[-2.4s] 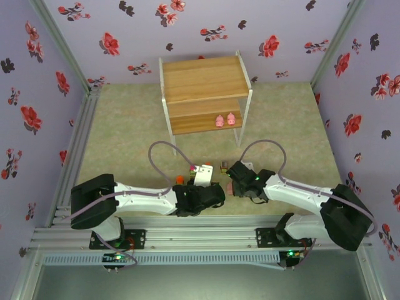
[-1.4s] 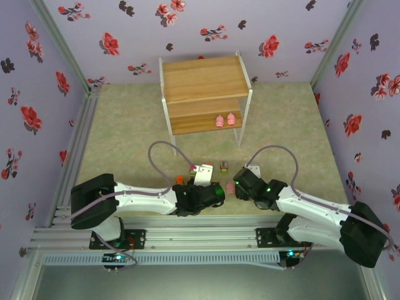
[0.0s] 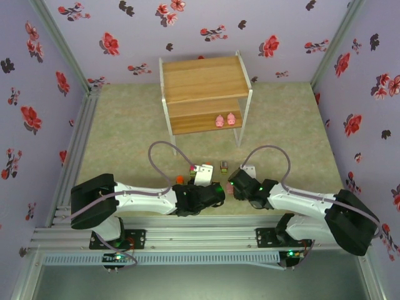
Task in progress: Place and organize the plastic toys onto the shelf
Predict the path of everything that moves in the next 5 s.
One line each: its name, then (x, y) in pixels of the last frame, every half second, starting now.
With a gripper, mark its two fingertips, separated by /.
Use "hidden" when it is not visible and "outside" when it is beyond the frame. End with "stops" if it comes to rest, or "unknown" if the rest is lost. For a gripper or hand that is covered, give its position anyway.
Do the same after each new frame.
robot's left gripper: (202, 180)/(215, 182) (202, 180)/(214, 182) (196, 179)/(208, 181) (192, 182)/(204, 184) (200, 185)/(212, 188) stops
robot's right gripper: (238, 188)/(246, 188) (240, 187)/(246, 187) (235, 174)/(241, 174) (218, 153)/(224, 152) (207, 136)/(213, 136) (206, 127)/(212, 127) (207, 124)/(213, 124) (206, 123)/(213, 124) (205, 123)/(214, 124) (205, 122)/(214, 123) (207, 122)/(217, 123)

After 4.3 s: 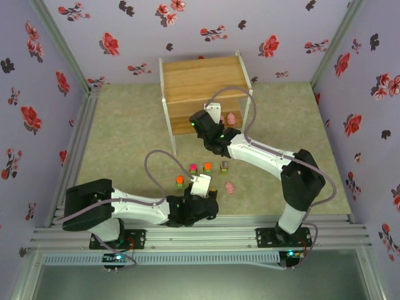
robot's left gripper: (201, 185)/(213, 189) (201, 185)/(213, 189) (201, 186)/(213, 190) (206, 185)/(218, 189) (214, 186)/(227, 191) (222, 185)/(235, 190) (226, 189)/(238, 192) (224, 188)/(236, 192) (223, 187)/(235, 190) (221, 188)/(233, 191) (218, 189)/(230, 191)
robot's right gripper: (205, 122)/(214, 123) (205, 121)/(215, 121) (209, 127)/(219, 127) (219, 137)/(230, 137) (237, 153)/(248, 153) (252, 161)/(264, 162) (259, 165)/(271, 167) stops

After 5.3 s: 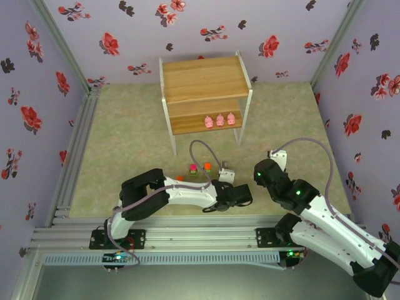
robot's left gripper: (216, 189)/(228, 191) (217, 188)/(229, 191) (218, 186)/(229, 188) (220, 186)/(228, 187) (221, 186)/(227, 187) (219, 183)/(225, 184) (214, 175)/(220, 176) (200, 161)/(206, 162) (188, 147)/(194, 148) (190, 134)/(196, 134) (192, 128)/(198, 128)
robot's right gripper: (261, 167)/(273, 169) (261, 167)/(273, 169) (260, 167)/(272, 169) (260, 168)/(272, 169) (259, 168)/(272, 169) (259, 168)/(271, 170) (255, 170)/(267, 171) (249, 169)/(262, 170) (245, 168)/(260, 168) stops

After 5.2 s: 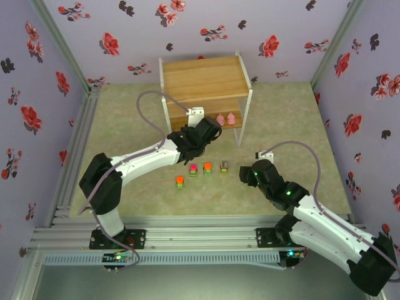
robot's left gripper: (193, 126)/(199, 126) (192, 125)/(199, 124) (192, 123)/(199, 123) (191, 123)/(199, 123) (190, 123)/(200, 122) (189, 122)/(199, 121) (188, 125)/(199, 124) (186, 136)/(199, 136) (178, 145)/(192, 146) (170, 157)/(184, 158) (168, 167)/(181, 168)
robot's right gripper: (245, 168)/(260, 168) (244, 168)/(260, 168) (244, 168)/(260, 168) (244, 168)/(260, 168) (244, 168)/(260, 168) (244, 168)/(260, 168) (243, 169)/(259, 169) (242, 170)/(257, 170) (233, 169)/(249, 168) (227, 167)/(242, 166) (224, 166)/(238, 165)

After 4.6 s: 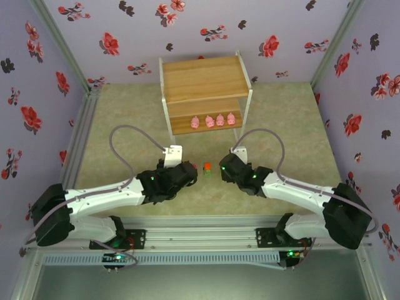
robot's left gripper: (169, 160)/(183, 161) (169, 169)/(182, 170) (170, 174)/(183, 175) stops
robot's right gripper: (227, 168)/(241, 167) (223, 167)/(237, 166) (219, 165)/(231, 164) (220, 166)/(230, 166) (220, 167)/(227, 166) (220, 167)/(227, 166) (219, 166)/(226, 165) (220, 165)/(226, 165) (220, 165)/(225, 165) (220, 165)/(225, 165) (222, 161)/(227, 161)

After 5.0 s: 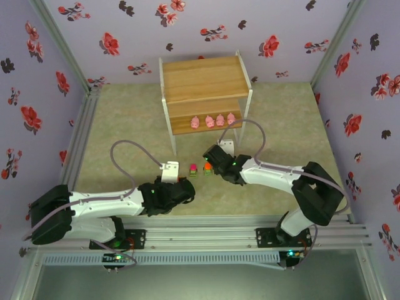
robot's left gripper: (168, 177)/(181, 177) (172, 175)/(185, 176) (177, 176)/(190, 178) (188, 177)/(201, 180) (192, 179)/(204, 182) (192, 179)/(205, 182) (192, 179)/(204, 182) (189, 180)/(202, 183) stops
robot's right gripper: (222, 161)/(227, 161) (227, 159)/(232, 159) (231, 150)/(237, 149) (234, 140)/(240, 139) (236, 118)/(243, 117) (238, 98)/(245, 98) (238, 85)/(245, 84) (237, 82)/(243, 82) stops

